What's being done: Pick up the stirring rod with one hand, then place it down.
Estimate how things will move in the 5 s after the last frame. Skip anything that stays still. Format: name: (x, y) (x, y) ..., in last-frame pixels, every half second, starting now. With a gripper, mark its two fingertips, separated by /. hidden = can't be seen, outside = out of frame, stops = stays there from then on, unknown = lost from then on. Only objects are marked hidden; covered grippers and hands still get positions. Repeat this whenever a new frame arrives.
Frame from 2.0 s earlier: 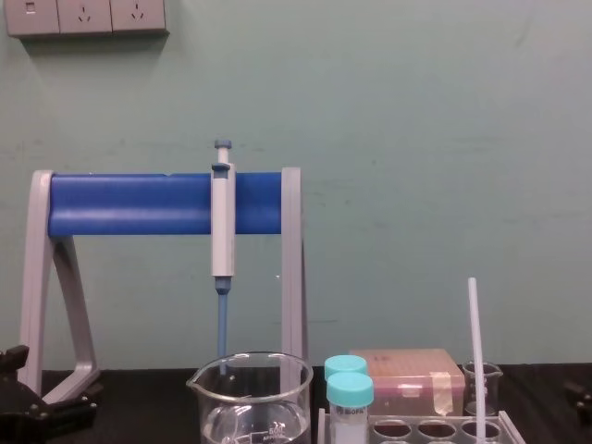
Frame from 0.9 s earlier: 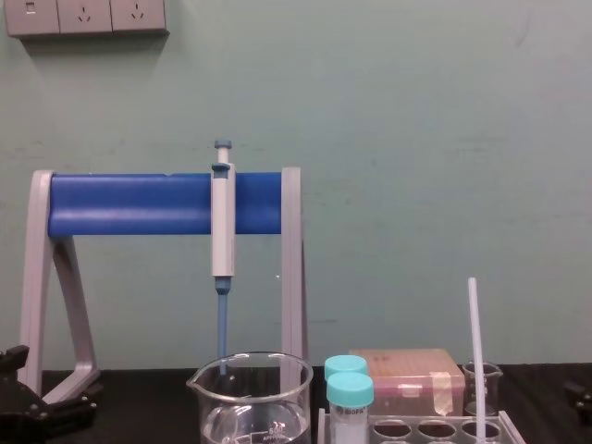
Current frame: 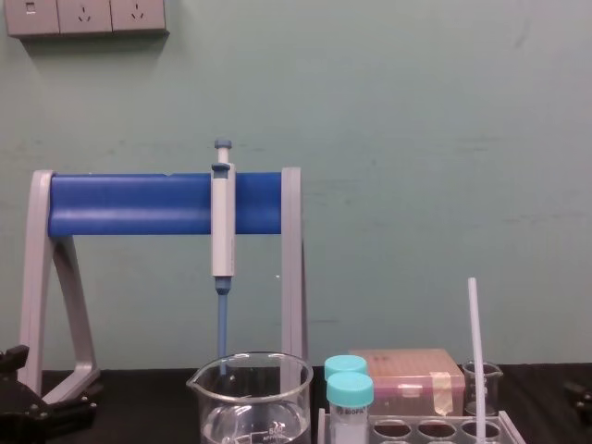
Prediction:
right black gripper: (568, 391)/(590, 361) (568, 391)/(590, 361) (561, 350)/(590, 319) (528, 311)/(578, 282) (503, 280)/(562, 259) (489, 266)/(542, 263) (468, 280)/(514, 285) (447, 296)/(488, 302) (432, 311)/(474, 319) (429, 316)/(472, 324) (428, 317)/(472, 325)

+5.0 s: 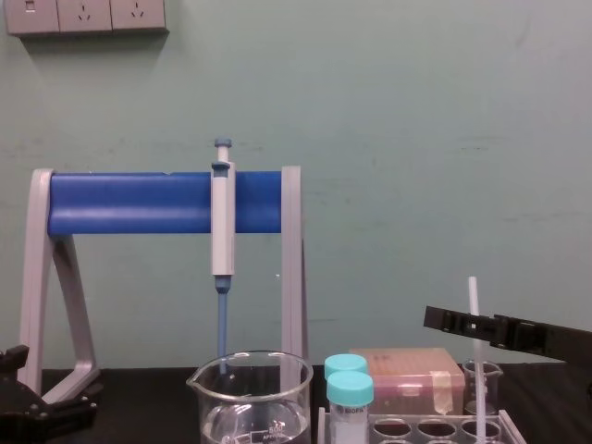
white stirring rod: (478, 392) (479, 391) (479, 390) (479, 381) (479, 367) (478, 346) (473, 298) (475, 271) (484, 276) stops
right black gripper: (428, 317)/(472, 325) (437, 318)/(466, 324) (446, 320)/(459, 323) (449, 312)/(457, 314) (448, 298)/(456, 299) (446, 277)/(454, 278) (439, 231)/(447, 228) (438, 208)/(447, 203) (446, 214)/(456, 208) stops

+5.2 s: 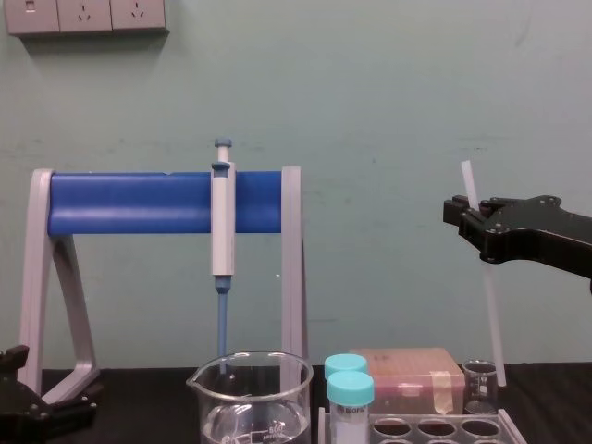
white stirring rod: (484, 274) (484, 274) (484, 274) (484, 274) (484, 274) (484, 274) (484, 274) (458, 271) (445, 285) (450, 299) (455, 313)
right black gripper: (447, 212)/(457, 206) (447, 212)/(457, 206) (447, 212)/(457, 206) (447, 212)/(457, 206) (447, 212)/(457, 206) (447, 212)/(457, 206) (446, 212)/(456, 206) (420, 207)/(430, 202) (406, 218)/(416, 213) (411, 233)/(421, 227) (416, 248)/(425, 242)

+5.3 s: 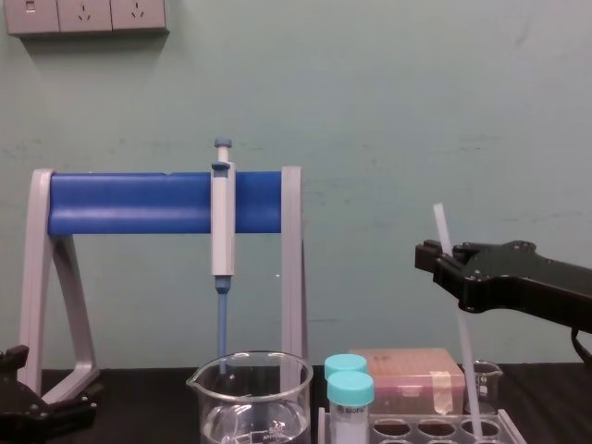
white stirring rod: (458, 321) (454, 351) (455, 368) (455, 371) (450, 378) (447, 382) stops
right black gripper: (419, 257)/(428, 251) (413, 287)/(422, 282) (414, 306)/(423, 299) (412, 308)/(424, 300) (403, 310)/(427, 295) (399, 301)/(436, 279) (404, 274)/(453, 245) (409, 247)/(471, 211) (487, 293)/(553, 269) (498, 333)/(562, 316) (498, 331)/(562, 314)

